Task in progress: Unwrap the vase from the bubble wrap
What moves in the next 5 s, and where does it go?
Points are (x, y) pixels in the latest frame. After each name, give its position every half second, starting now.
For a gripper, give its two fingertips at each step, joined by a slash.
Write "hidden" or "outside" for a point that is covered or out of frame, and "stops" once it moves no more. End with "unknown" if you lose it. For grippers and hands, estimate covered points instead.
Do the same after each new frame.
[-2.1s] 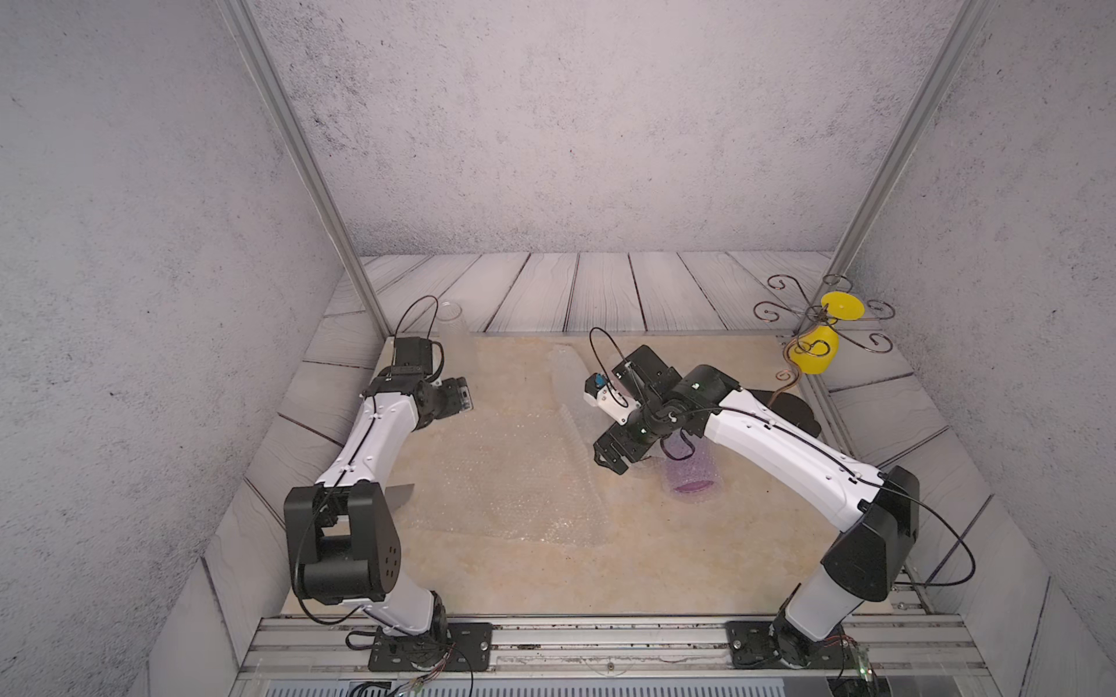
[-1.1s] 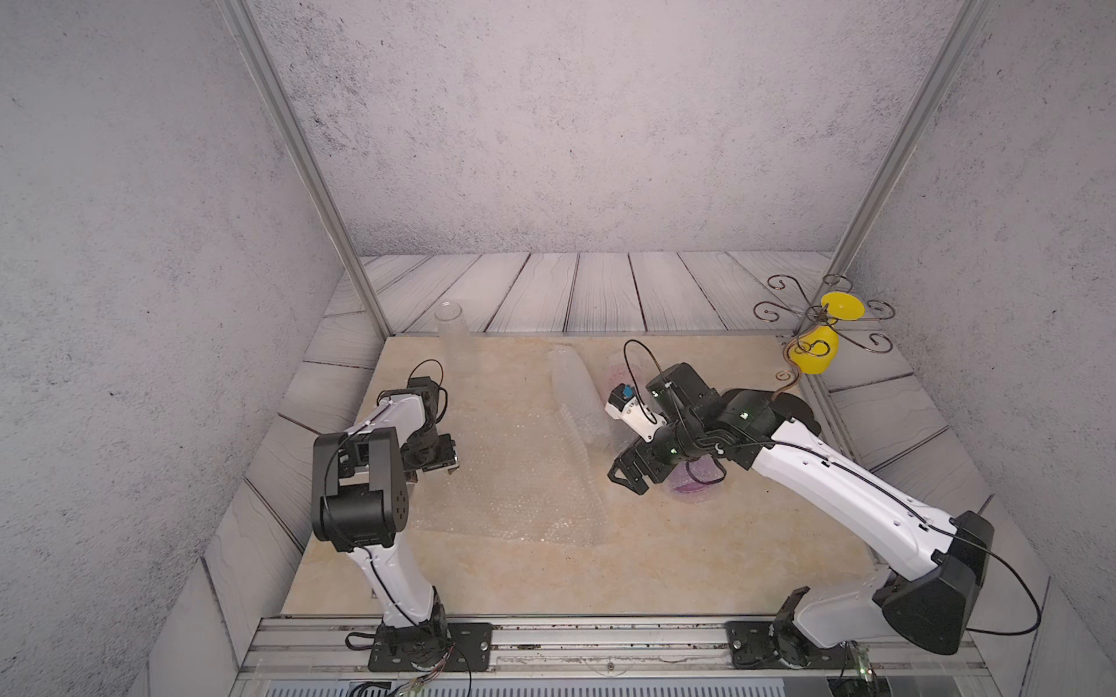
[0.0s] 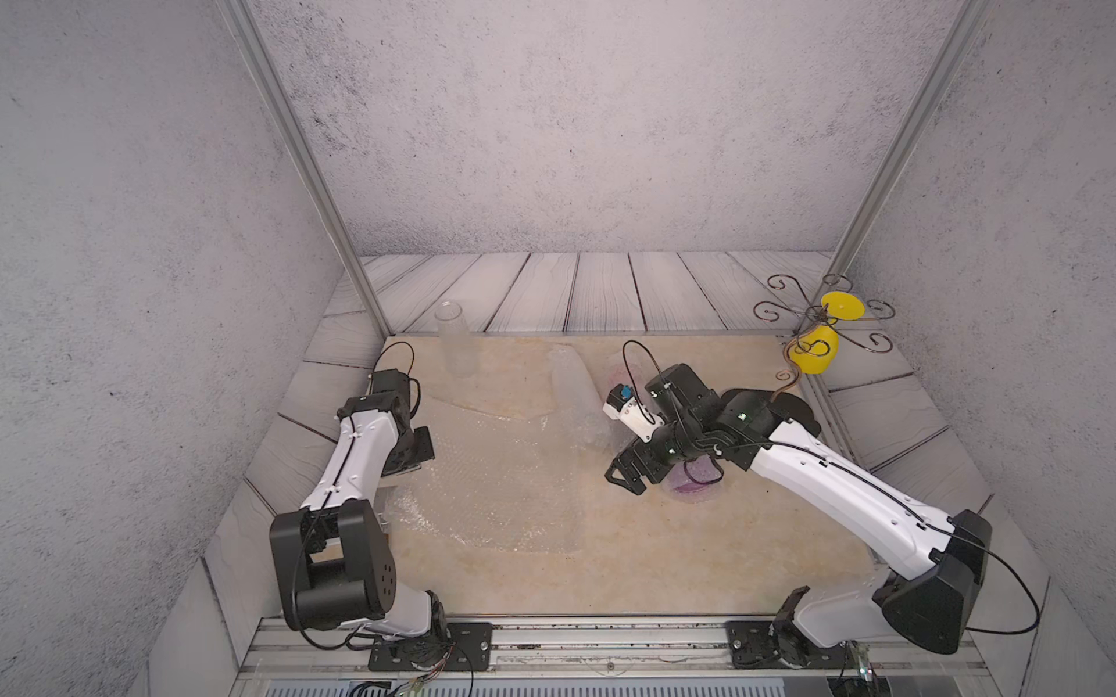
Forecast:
clear glass vase: (577, 399) (577, 399) (577, 399) (577, 399) (577, 399) (579, 399) (587, 401) (583, 408) (572, 430) (562, 455) (557, 462)
rolled bubble wrap: (577, 399) (577, 399) (577, 399) (577, 399) (577, 399) (579, 399) (587, 401) (583, 408) (572, 430) (562, 455) (557, 462)
flat bubble wrap sheet: (483, 474) (438, 483) stops
robot's left gripper: (412, 468)/(413, 468) (333, 476)/(334, 475) (320, 462)/(367, 450) (460, 421)/(502, 415) (526, 416)/(561, 407) (565, 413)/(596, 402) (585, 407)/(595, 404) (584, 414)/(585, 414) (576, 443)/(577, 443) (564, 474)/(571, 472) (550, 485)/(562, 482)
robot's right gripper: (608, 477)/(638, 445) (610, 479)/(640, 447) (612, 481)/(643, 450) (613, 483)/(645, 453) (623, 496)/(655, 467) (623, 494)/(656, 466) (626, 488)/(660, 464) (625, 473)/(660, 451) (607, 455)/(640, 436) (598, 485)/(626, 472) (589, 506)/(615, 493)

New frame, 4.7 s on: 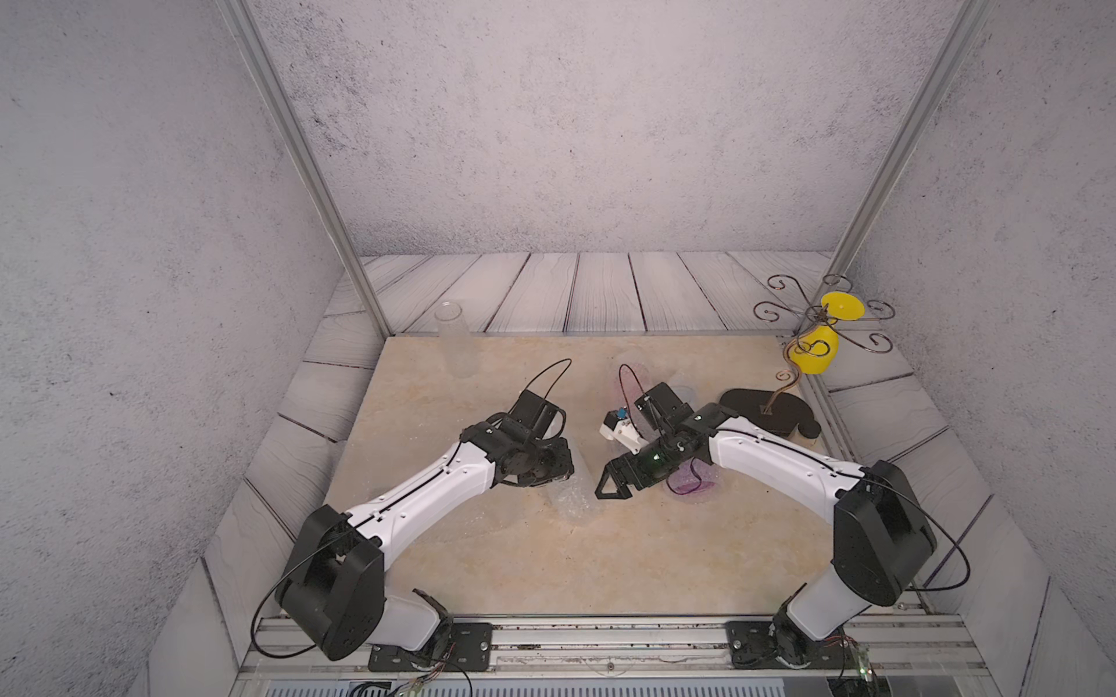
robot's left gripper: (563, 472)/(573, 470) (534, 511)/(547, 507) (535, 522)/(550, 517) (550, 514)/(569, 506) (554, 512)/(578, 502) (566, 513)/(569, 511) (559, 515)/(560, 515) (549, 527)/(554, 525) (543, 528)/(559, 524) (568, 517)/(585, 514) (581, 518)/(583, 517)
robot's right gripper: (598, 494)/(625, 482) (580, 510)/(606, 496) (580, 504)/(594, 497) (588, 506)/(592, 504) (588, 506)/(592, 504) (588, 507)/(593, 505) (589, 507)/(590, 507) (600, 509)/(601, 509) stops

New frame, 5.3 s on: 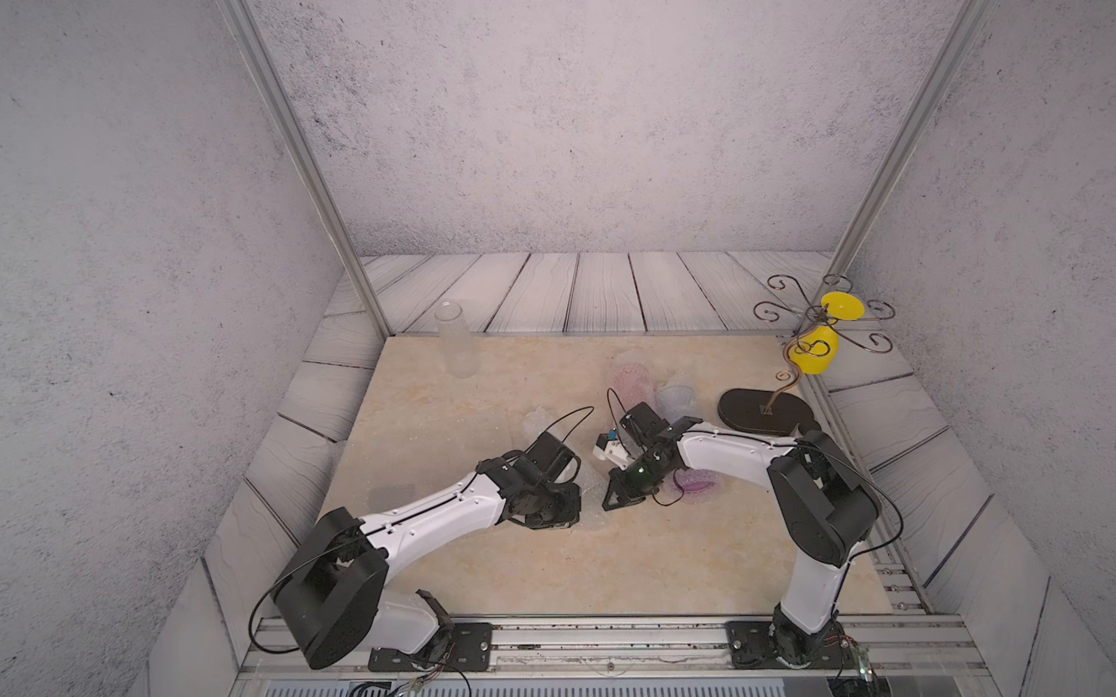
clear glass vase: (565, 464) (564, 468) (567, 468) (570, 467) (570, 467) (570, 467) (570, 466) (570, 464) (571, 463) (572, 462) (563, 491)
rolled bubble wrap: (567, 465) (565, 470) (569, 469) (572, 469) (572, 469) (572, 469) (572, 468) (572, 467) (572, 466) (574, 464) (563, 491)
robot's left gripper: (577, 519)/(578, 519) (568, 528)/(569, 528) (557, 542)/(566, 542) (552, 537)/(579, 534) (566, 512)/(588, 502) (582, 511)/(584, 510) (562, 514)/(563, 514) (555, 516)/(556, 516) (554, 514)/(554, 514) (554, 514)/(554, 514) (540, 529)/(541, 528)
robot's right gripper: (606, 507)/(607, 506) (606, 511)/(606, 511) (614, 504)/(615, 504) (617, 500)/(618, 500) (619, 501)/(620, 501) (619, 501)/(620, 501) (624, 501)/(625, 501) (623, 502)/(624, 502) (626, 500)/(627, 500) (628, 499)/(628, 499) (639, 491)/(660, 494)

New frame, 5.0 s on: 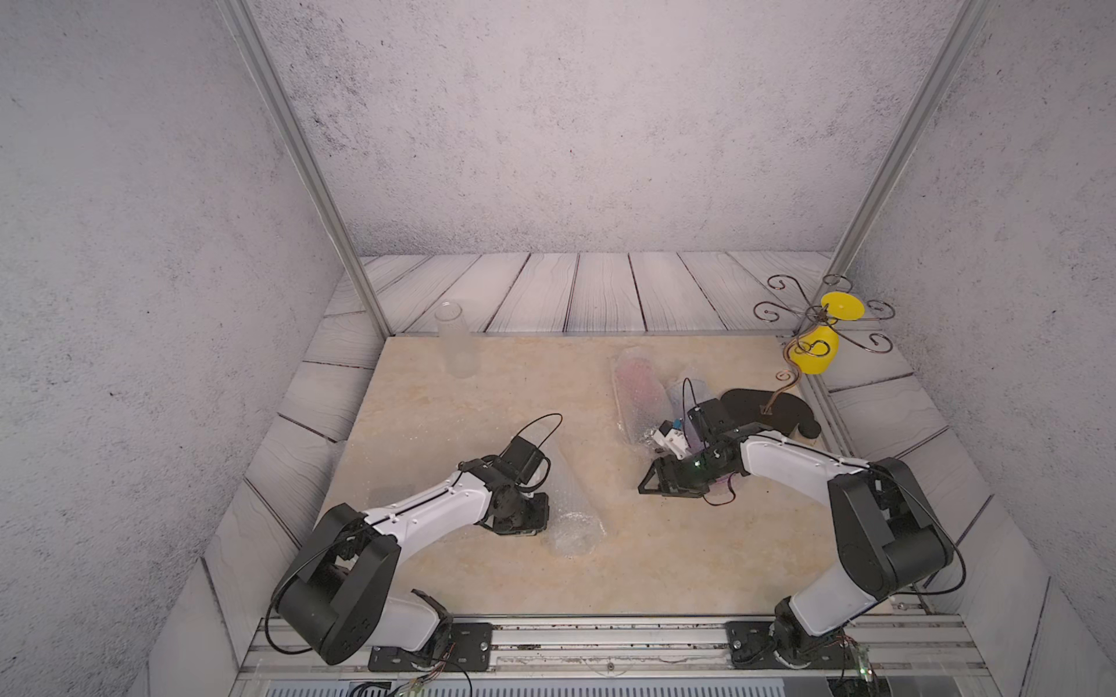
clear glass vase: (563, 491) (581, 479) stops
rolled bubble wrap: (563, 491) (581, 479) stops
robot's left gripper: (540, 529)/(541, 528) (563, 501)/(564, 501) (573, 490)/(574, 490) (577, 490)/(578, 490) (579, 491)/(580, 491) (572, 493)/(578, 493) (579, 512)/(600, 520) (596, 504)/(614, 511) (608, 507)/(612, 509) (586, 501)/(587, 502) (560, 499)/(561, 500)
robot's right gripper: (639, 491)/(660, 494) (613, 510)/(636, 503) (615, 512)/(638, 505) (610, 523)/(626, 517) (611, 522)/(613, 521) stops

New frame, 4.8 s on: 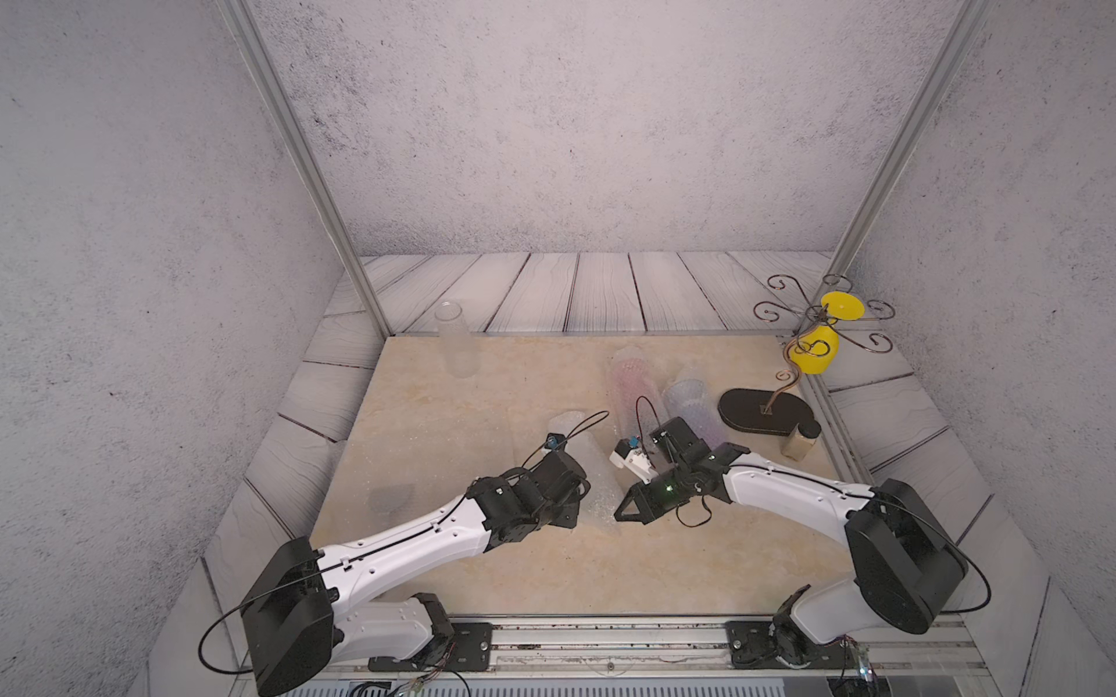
clear glass vase: (588, 474) (580, 477) (579, 478) (579, 479) (579, 479) (580, 487) (596, 524) (603, 540) (604, 539) (600, 535) (595, 530)
rolled bubble wrap: (588, 474) (580, 477) (579, 478) (579, 479) (579, 479) (580, 487) (596, 524) (603, 540) (604, 539) (600, 535) (595, 530)
robot's left gripper: (564, 496)/(565, 496) (556, 523)/(557, 523) (540, 532)/(555, 534) (527, 485)/(558, 481) (553, 445)/(587, 443) (563, 456)/(577, 455) (588, 497)/(589, 498) (593, 503)/(594, 503) (593, 503)/(594, 503) (581, 504)/(581, 504) (578, 496)/(579, 496)
robot's right gripper: (616, 517)/(617, 517) (621, 516)/(628, 513) (612, 487)/(631, 477) (600, 484)/(623, 475) (596, 481)/(621, 473) (613, 483)/(638, 477) (619, 496)/(643, 488) (606, 502)/(627, 499) (604, 496)/(614, 495) (607, 494)/(607, 494) (613, 488)/(614, 487)

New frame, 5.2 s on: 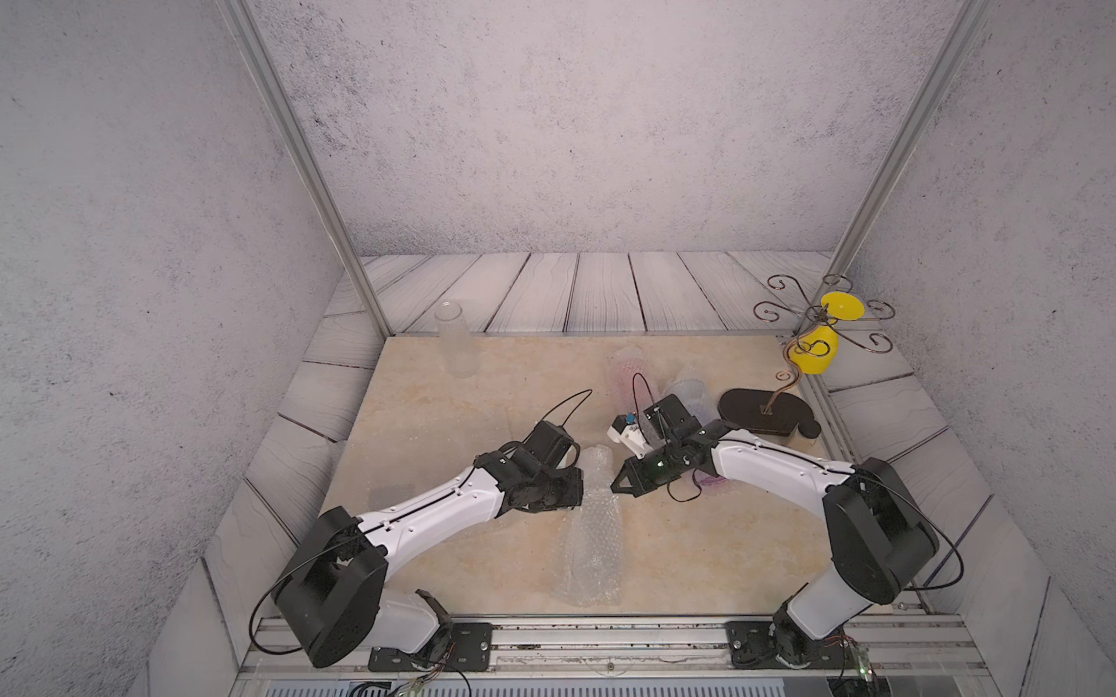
clear glass vase: (595, 528) (605, 528) (605, 528) (605, 528) (605, 528) (612, 527) (620, 527) (620, 522) (609, 513) (600, 505) (595, 502)
rolled bubble wrap: (595, 528) (603, 528) (605, 528) (605, 528) (605, 528) (612, 527) (620, 527) (620, 524) (609, 518) stops
robot's left gripper: (578, 497)/(578, 497) (560, 506)/(573, 504) (572, 481)/(594, 479) (582, 474)/(602, 473) (588, 480)/(602, 479) (593, 478)/(594, 478) (580, 479)/(580, 479) (560, 487)/(560, 487) (555, 489)/(555, 489) (545, 480)/(546, 480) (551, 473)/(552, 472)
robot's right gripper: (615, 488)/(616, 488) (629, 488)/(630, 488) (623, 489)/(632, 486) (617, 489)/(629, 486) (615, 487)/(621, 486) (618, 486)/(619, 486) (636, 480)/(637, 480) (653, 477)/(654, 477) (648, 479)/(661, 474) (638, 471)/(661, 462) (612, 508)/(634, 495)

